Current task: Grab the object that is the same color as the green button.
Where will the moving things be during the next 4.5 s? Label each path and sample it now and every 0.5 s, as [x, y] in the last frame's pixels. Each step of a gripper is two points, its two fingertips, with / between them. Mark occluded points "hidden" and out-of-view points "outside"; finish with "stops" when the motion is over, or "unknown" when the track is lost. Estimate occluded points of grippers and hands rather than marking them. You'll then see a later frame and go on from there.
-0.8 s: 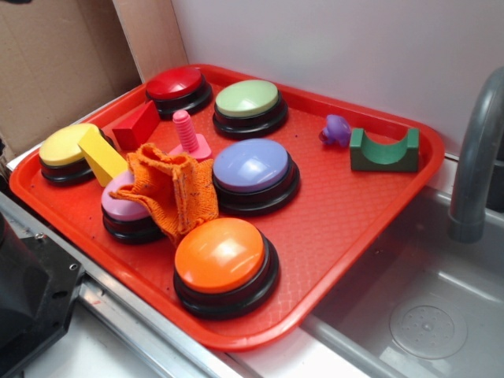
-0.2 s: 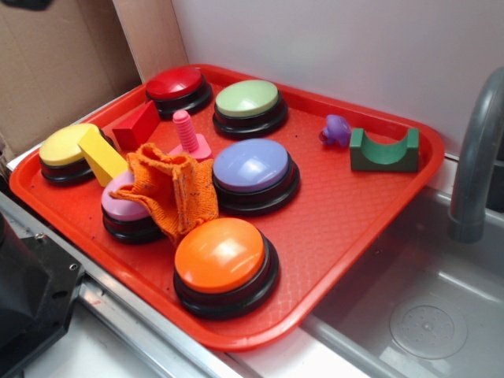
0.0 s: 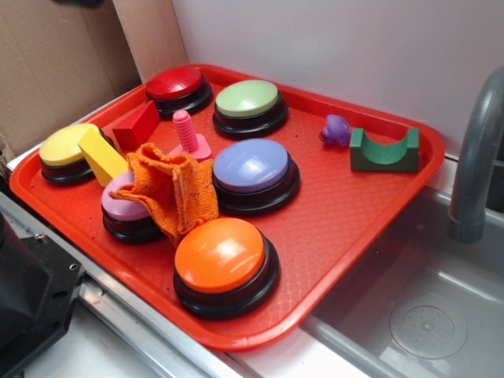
green arch block: [384, 152] [384, 152] [384, 152] [384, 152] [384, 152] [383, 153] [382, 154] [370, 145] [333, 93] [277, 39]
robot's right gripper: outside/[90, 7] [161, 10]/[228, 2] [259, 58]/[327, 46] [306, 110]/[372, 96] [323, 139]/[386, 129] [338, 151]/[387, 145] [350, 147]/[375, 143] [338, 150]/[362, 147] [311, 76]/[334, 77] [235, 6]/[257, 8]

